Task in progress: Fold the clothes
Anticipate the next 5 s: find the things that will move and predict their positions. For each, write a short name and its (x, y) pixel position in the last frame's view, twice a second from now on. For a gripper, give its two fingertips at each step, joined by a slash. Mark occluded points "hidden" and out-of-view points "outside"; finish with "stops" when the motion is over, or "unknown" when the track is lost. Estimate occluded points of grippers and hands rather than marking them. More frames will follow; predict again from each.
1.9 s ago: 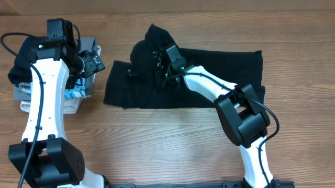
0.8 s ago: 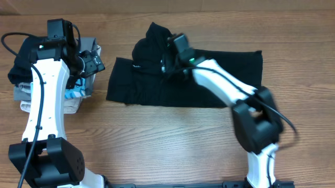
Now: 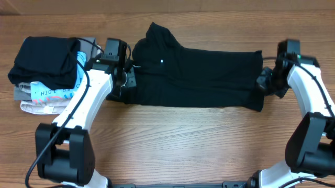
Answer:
black shirt: (184, 76) (181, 77) (175, 79) stops
robot's left gripper: (124, 84)/(129, 83) (122, 95)/(125, 94) (111, 98)/(111, 98) (121, 66)/(133, 64) (137, 24)/(155, 22) (139, 31)/(153, 30) (133, 29)/(145, 29) (137, 32)/(149, 32) (144, 33)/(146, 34) stops
robot's right gripper: (261, 89)/(261, 89) (251, 99)/(251, 99) (249, 98)/(255, 101) (259, 65)/(270, 72) (254, 45)/(267, 52) (250, 53)/(262, 60) (250, 54)/(263, 61) (250, 54)/(263, 61) (250, 56)/(263, 62) (243, 57)/(259, 59) (240, 61)/(255, 61)

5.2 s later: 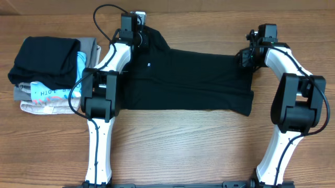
black shirt: (175, 79) (175, 78) (175, 79) (173, 84) (171, 90) (170, 93) stops
robot's left gripper: (144, 34)/(146, 34) (145, 34)/(145, 34) (141, 37)/(141, 37) (131, 46)/(131, 46) (121, 71)/(122, 71) (118, 92)/(118, 92) (110, 99)/(115, 98) (102, 89)/(118, 87) (128, 71)/(132, 70) (142, 91)/(145, 91) (144, 93)/(147, 93)
robot's right gripper: (241, 60)/(252, 60) (245, 58)/(245, 58) (245, 58)/(245, 58) (247, 64)/(247, 64) (247, 85)/(247, 85) (244, 98)/(244, 98) (243, 99)/(245, 100) (244, 85)/(254, 89) (239, 81)/(239, 81) (215, 100)/(215, 100) (216, 100)/(216, 100)

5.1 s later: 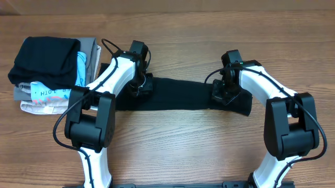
black shirt: (170, 93) (176, 92) (179, 92) stops
robot's left gripper: (145, 93)/(148, 92) (149, 92)/(150, 92) (148, 77)/(150, 77) (152, 79)/(153, 79) (154, 84)/(155, 84) (153, 85)/(155, 85) (153, 85)/(154, 85) (152, 85)/(154, 85) (152, 86)/(154, 85) (151, 84)/(152, 83) (145, 81)/(148, 80)
robot's right gripper: (216, 100)/(216, 100) (225, 97)/(225, 97) (231, 89)/(234, 90) (210, 82)/(210, 82) (205, 88)/(205, 88) (210, 105)/(210, 105) (216, 101)/(216, 101) (234, 92)/(234, 92) (252, 104)/(252, 104) (252, 104)/(252, 104) (241, 95)/(242, 96)

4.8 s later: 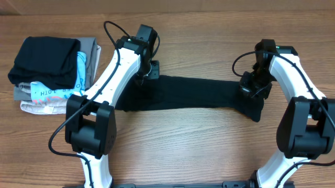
black shirt: (179, 93) (179, 93) (179, 93) (179, 93) (179, 93) (184, 94) (200, 93) (188, 92) (178, 91) (175, 91) (175, 91)
robot's left gripper: (147, 80)/(150, 80) (142, 86)/(149, 86) (136, 73)/(141, 73) (103, 77)/(123, 71) (98, 83)/(121, 74) stops
robot's right gripper: (243, 97)/(243, 97) (241, 94)/(241, 94) (247, 93)/(248, 94) (252, 90)/(268, 100) (254, 94)/(261, 98) (266, 99)/(267, 100) (278, 86)/(278, 87) (238, 78)/(238, 78) (205, 73)/(206, 73) (190, 76)/(194, 77) (196, 81)/(204, 84)

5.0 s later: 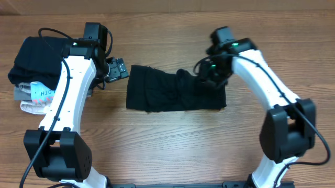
black shirt: (175, 91) (175, 91) (175, 91) (175, 91) (175, 91) (175, 91) (175, 91) (175, 91) (181, 91) (207, 89) (209, 89)
robot's right gripper: (196, 81)/(204, 84) (193, 90)/(199, 92) (178, 96)/(183, 97) (185, 74)/(186, 74) (173, 77)/(174, 78) (209, 72)/(214, 74) (226, 81)/(237, 85) (220, 91)/(230, 94) (219, 91)/(221, 92) (253, 80)/(253, 81) (243, 70)/(243, 71)

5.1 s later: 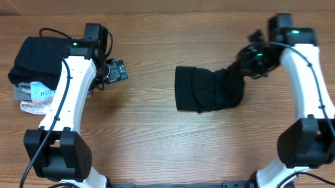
black shirt: (209, 89) (203, 89) (201, 89) stops
robot's right gripper: (231, 71)/(231, 71) (197, 80)/(197, 80) (183, 85)/(185, 86) (184, 84)/(190, 86) (203, 89)/(203, 89) (202, 99)/(202, 99) (196, 90)/(196, 90) (192, 86)/(192, 86) (190, 88)/(190, 88) (189, 88)/(189, 88) (189, 82)/(189, 82)

